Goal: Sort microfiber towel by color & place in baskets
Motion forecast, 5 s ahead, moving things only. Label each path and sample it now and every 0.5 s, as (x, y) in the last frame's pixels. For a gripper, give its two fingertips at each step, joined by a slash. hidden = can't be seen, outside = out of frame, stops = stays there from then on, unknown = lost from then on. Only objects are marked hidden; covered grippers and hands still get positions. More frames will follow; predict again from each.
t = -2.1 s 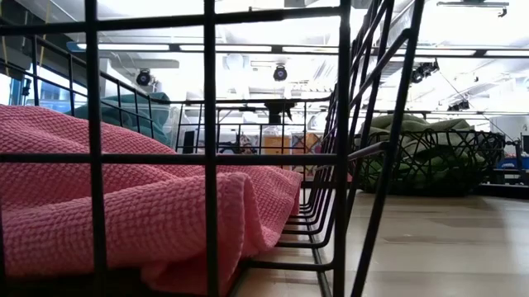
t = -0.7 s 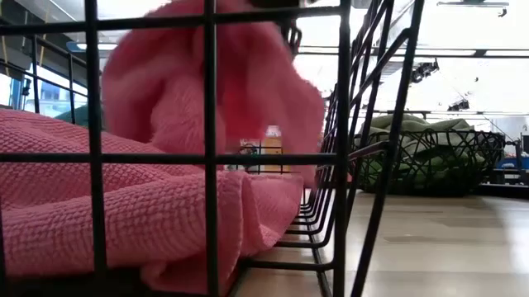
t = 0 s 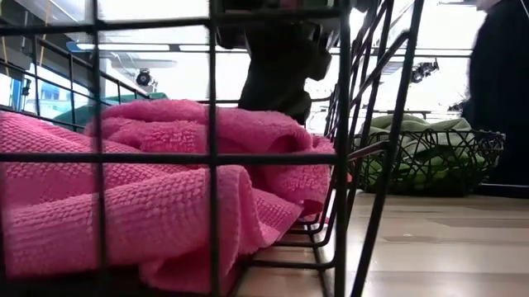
black wire grid basket: (179, 161) (194, 163) stops
robot's left gripper: outside outside outside outside outside outside outside outside outside outside (159, 35)/(159, 35)
robot's right gripper: (241, 126)/(243, 135) (241, 70)/(242, 114) (261, 2)/(252, 41) outside/(302, 10) outside/(329, 23) outside/(321, 27) outside outside outside outside outside

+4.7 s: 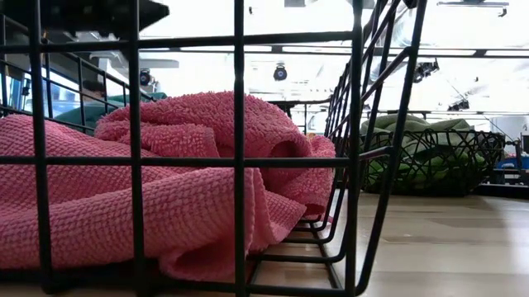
robot's left gripper: (171, 8)/(171, 8) (155, 49)/(155, 49) (155, 57)/(155, 57) (155, 57)/(155, 57) (155, 57)/(155, 57) (155, 57)/(155, 57) (155, 57)/(155, 57) (155, 57)/(155, 57) (146, 64)/(146, 64) (132, 65)/(132, 65) (133, 64)/(133, 64)
robot's right gripper: outside outside outside outside (439, 10)/(439, 10) (435, 62)/(435, 62) stops

